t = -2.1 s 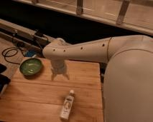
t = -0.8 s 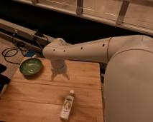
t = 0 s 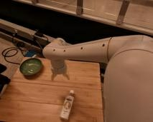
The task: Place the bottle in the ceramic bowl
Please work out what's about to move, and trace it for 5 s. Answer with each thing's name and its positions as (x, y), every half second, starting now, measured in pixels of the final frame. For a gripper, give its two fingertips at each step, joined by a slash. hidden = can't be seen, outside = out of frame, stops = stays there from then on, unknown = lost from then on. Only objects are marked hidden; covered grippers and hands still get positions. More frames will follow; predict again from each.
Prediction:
small white-capped bottle: (67, 105) (67, 105) (67, 105) (67, 105) (67, 105) (67, 105) (67, 105) (67, 105) (67, 105) (67, 103) (67, 102)
robot's right gripper: (54, 80)/(69, 78) (53, 77)/(68, 76) (59, 76)/(75, 76) (62, 80)/(78, 80) (64, 85)/(80, 84) (65, 91)/(79, 92) (64, 92)/(78, 93) (65, 95)/(79, 96) (64, 99)/(78, 100) (62, 103)/(71, 104) (67, 101)/(68, 101)

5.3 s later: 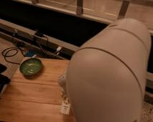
small white-capped bottle: (66, 101) (64, 89) (60, 76) (59, 71) (56, 65) (52, 59) (44, 55) (40, 52) (37, 50) (31, 53) (29, 56)
robot's right gripper: (69, 97)/(70, 97) (66, 86)/(67, 86) (59, 72)/(60, 72) (61, 70)/(62, 70) (61, 65)/(62, 65) (51, 57)/(52, 57) (42, 54)/(43, 53) (42, 53)/(43, 52) (34, 49)/(35, 48) (29, 53)/(30, 52) (25, 57)/(26, 57)

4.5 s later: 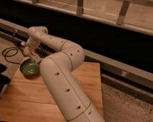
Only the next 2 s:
small white-capped bottle: (31, 53) (29, 56) (29, 59) (29, 60) (30, 61)
robot's right gripper: (29, 53)/(30, 52) (25, 57)/(26, 57) (22, 59)/(28, 55) (20, 60)/(31, 53) (20, 60)/(31, 53)

